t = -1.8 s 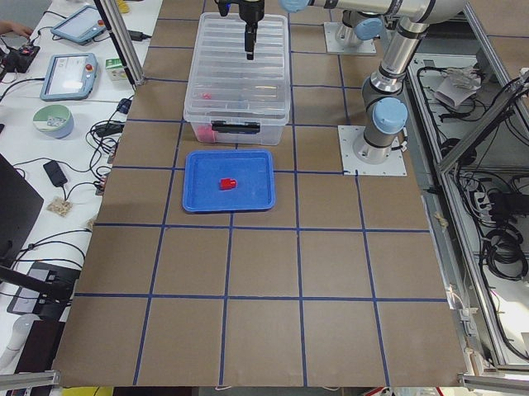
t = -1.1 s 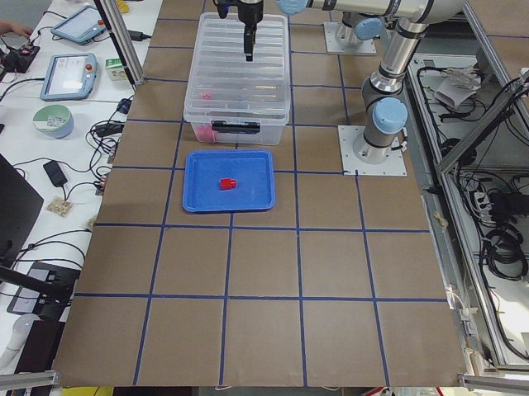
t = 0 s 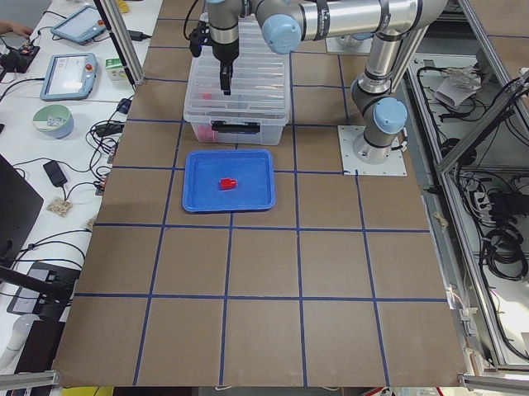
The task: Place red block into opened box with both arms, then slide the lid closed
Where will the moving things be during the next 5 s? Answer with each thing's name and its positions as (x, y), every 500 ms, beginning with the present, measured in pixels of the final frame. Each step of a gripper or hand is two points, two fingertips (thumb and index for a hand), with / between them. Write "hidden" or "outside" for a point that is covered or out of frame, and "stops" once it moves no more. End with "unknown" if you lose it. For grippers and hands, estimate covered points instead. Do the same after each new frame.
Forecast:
red block: (228, 184) (228, 184) (228, 184) (228, 184) (228, 184) (228, 184) (227, 168) (224, 134) (222, 101) (231, 99) (237, 99)
clear ribbed plastic lid: (240, 67) (240, 63) (241, 54) (243, 34) stops
robot's left gripper: (227, 96)/(229, 76) (215, 143)/(215, 121) (217, 175)/(216, 153) (223, 185)/(221, 165) (225, 191)/(223, 170) (227, 194)/(225, 176) (225, 187)/(225, 179) (217, 158)/(217, 150) (218, 108)/(219, 101) (231, 97)/(232, 91) (240, 109)/(240, 103)
robot's right gripper: (242, 19)/(244, 8) (243, 18)/(244, 6) (244, 13)/outside (244, 1)/outside outside outside outside outside outside stops

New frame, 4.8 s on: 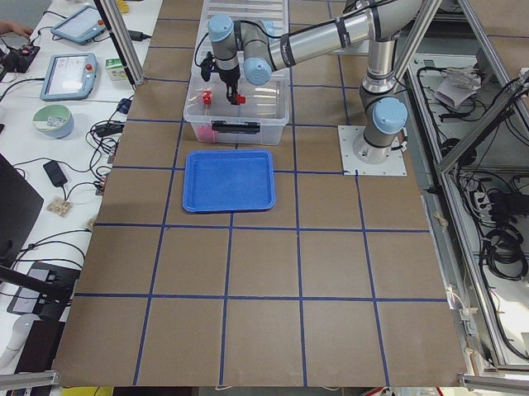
clear ribbed plastic lid: (243, 31) (243, 31) (243, 31) (243, 31) (243, 31) (243, 31) (243, 31) (242, 44) (240, 58) (240, 67) (240, 67)
robot's left gripper: (236, 106)/(237, 100) (244, 114)/(244, 108) (247, 121)/(247, 114) (244, 123)/(244, 114) (235, 100)/(235, 83) (242, 67)/(243, 51) (247, 62)/(249, 45) stops
robot's right gripper: outside outside outside outside outside outside outside (253, 8)/outside (249, 18)/(250, 7) (246, 15)/(246, 3) outside

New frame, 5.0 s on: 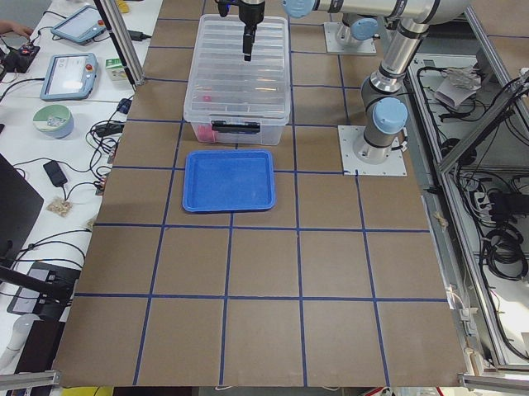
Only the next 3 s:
human hand: (32, 31)/(29, 38) (32, 31)/(29, 38) (32, 31)/(29, 38) (32, 30)/(31, 35) (30, 32)/(29, 38) (26, 40)/(22, 47) (24, 45)/(19, 52)

